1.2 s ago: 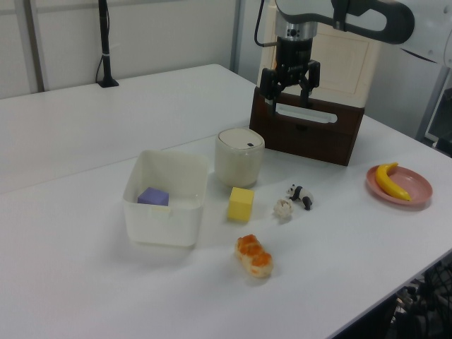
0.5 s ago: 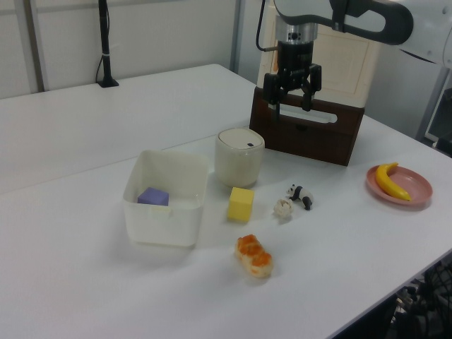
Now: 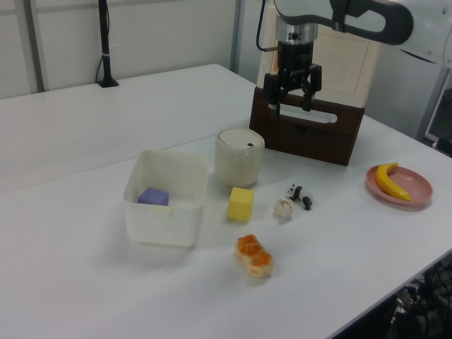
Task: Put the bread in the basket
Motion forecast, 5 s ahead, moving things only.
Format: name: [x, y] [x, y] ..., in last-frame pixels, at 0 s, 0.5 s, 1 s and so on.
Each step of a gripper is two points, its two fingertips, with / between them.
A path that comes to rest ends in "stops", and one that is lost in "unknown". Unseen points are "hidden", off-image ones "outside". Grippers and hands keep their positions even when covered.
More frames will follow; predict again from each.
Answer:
bread roll: [254, 256] [254, 256] [254, 256] [254, 256] [254, 256] [254, 257] [255, 260] [254, 218] [237, 163] [204, 165] [187, 192]
gripper: [306, 111]/[277, 119] [305, 112]/[277, 120] [301, 118]/[274, 126] [291, 151]/[267, 162] [261, 210]/[236, 226] [256, 232]/[231, 248] [259, 250]/[243, 263] [258, 225]/[255, 228] [240, 148]/[237, 148] [203, 157]/[198, 157] [214, 153]/[185, 150]

